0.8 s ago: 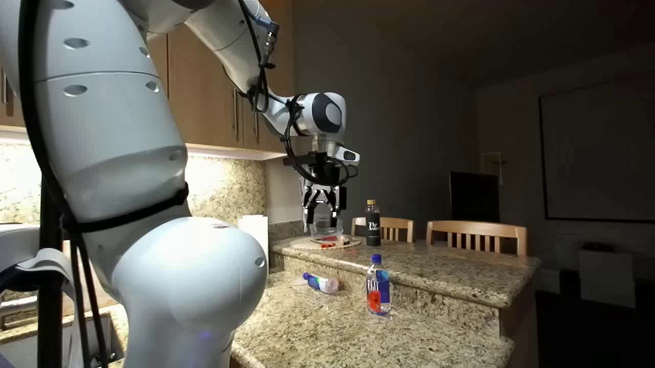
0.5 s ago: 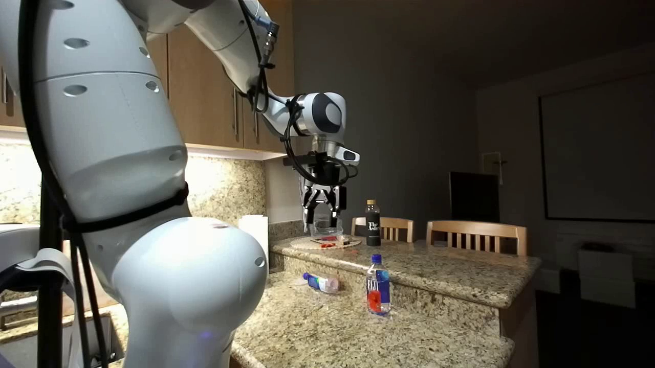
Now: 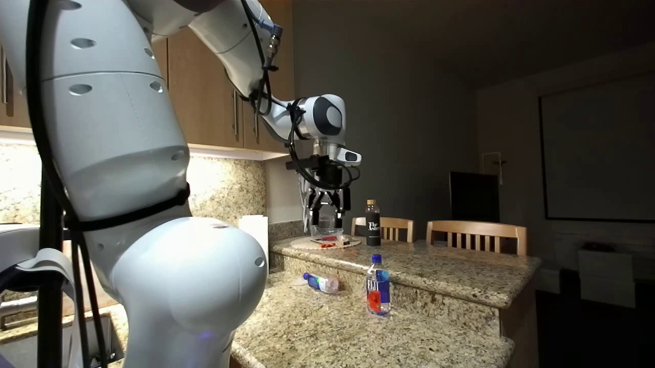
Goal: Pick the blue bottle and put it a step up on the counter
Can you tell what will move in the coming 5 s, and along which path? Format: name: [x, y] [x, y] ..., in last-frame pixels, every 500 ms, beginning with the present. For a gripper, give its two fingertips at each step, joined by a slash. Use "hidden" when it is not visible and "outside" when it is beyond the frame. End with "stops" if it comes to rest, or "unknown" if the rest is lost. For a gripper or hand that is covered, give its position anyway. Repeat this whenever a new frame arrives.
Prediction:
gripper: [337, 228]/[316, 225] [359, 245]/[338, 241] [373, 251]/[353, 247] [372, 251]/[352, 245] [379, 256]/[358, 248] [376, 257]/[359, 250] [378, 261]/[370, 260] [377, 261]/[376, 260] [380, 259]/[373, 258] [386, 260]/[368, 257] [386, 266]/[369, 263]

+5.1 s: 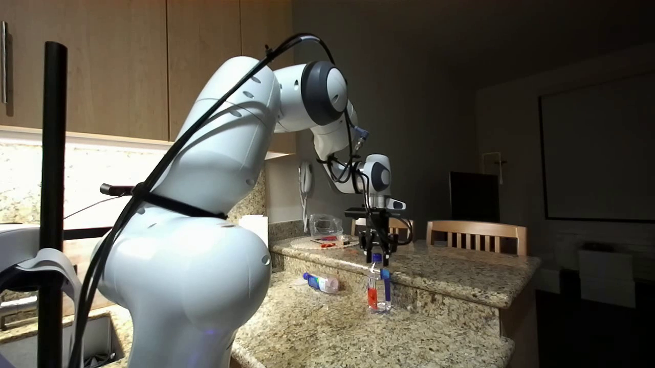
clear Fiji water bottle with blue cap: [379, 285] [379, 285] [378, 274] [377, 263] [376, 252] [383, 247] [392, 247] stops
gripper: [386, 266]/[370, 263] [381, 263]/[373, 261] [380, 261]/[372, 260] [380, 247]/[372, 246] [380, 229]/[372, 228] [387, 224]/[379, 223] [395, 225]/[387, 224] [400, 224]/[391, 224] [405, 222]/[388, 221] [402, 211]/[384, 211] [394, 198]/[375, 199]

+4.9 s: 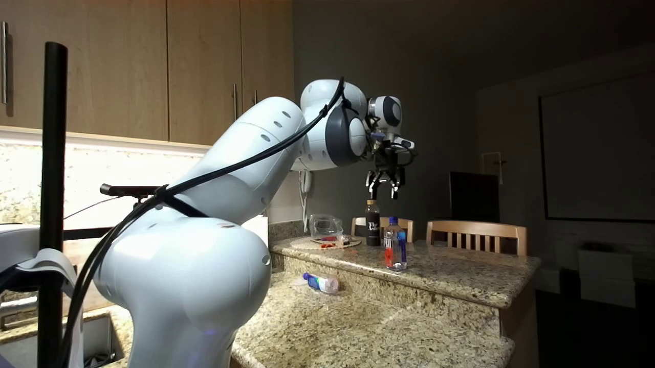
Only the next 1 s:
gripper: [395, 199]/[376, 200] [389, 202]/[370, 202] [383, 204]/[363, 205]

